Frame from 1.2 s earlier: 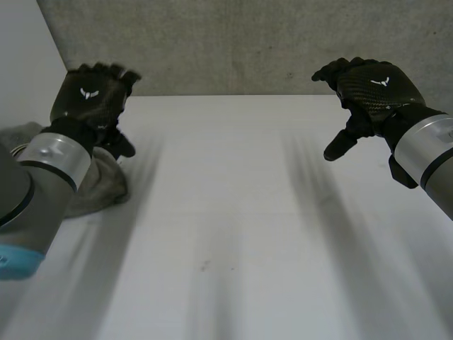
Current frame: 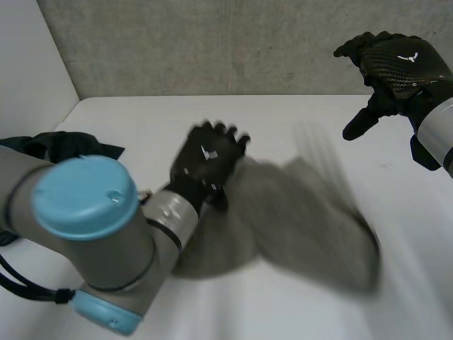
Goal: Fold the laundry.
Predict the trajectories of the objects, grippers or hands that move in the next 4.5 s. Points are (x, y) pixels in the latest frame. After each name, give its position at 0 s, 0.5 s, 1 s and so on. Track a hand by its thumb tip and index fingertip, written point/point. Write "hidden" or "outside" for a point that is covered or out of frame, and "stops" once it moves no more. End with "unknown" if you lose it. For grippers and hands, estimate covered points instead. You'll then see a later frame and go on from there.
gray terry towel: (277, 223) (279, 221) (280, 219) (281, 217) (262, 185) (242, 154) (234, 164) (239, 210) (242, 199) (228, 163)
left robot hand: (224, 208)/(247, 137) (205, 212)/(225, 145) (187, 217)/(203, 153) (168, 222)/(180, 160) (164, 182)/(172, 135) (159, 141)/(163, 110) (156, 148)/(159, 128) (155, 199)/(160, 180) (143, 175)/(146, 159) (104, 116)/(109, 98)
right robot hand: (347, 137)/(335, 54) (320, 143)/(308, 80) (293, 149)/(280, 107) (266, 154)/(252, 133) (269, 147)/(256, 126) (271, 139)/(259, 120) (288, 163)/(265, 127) (306, 201)/(276, 162) (315, 152)/(307, 142) (383, 84)/(372, 67)

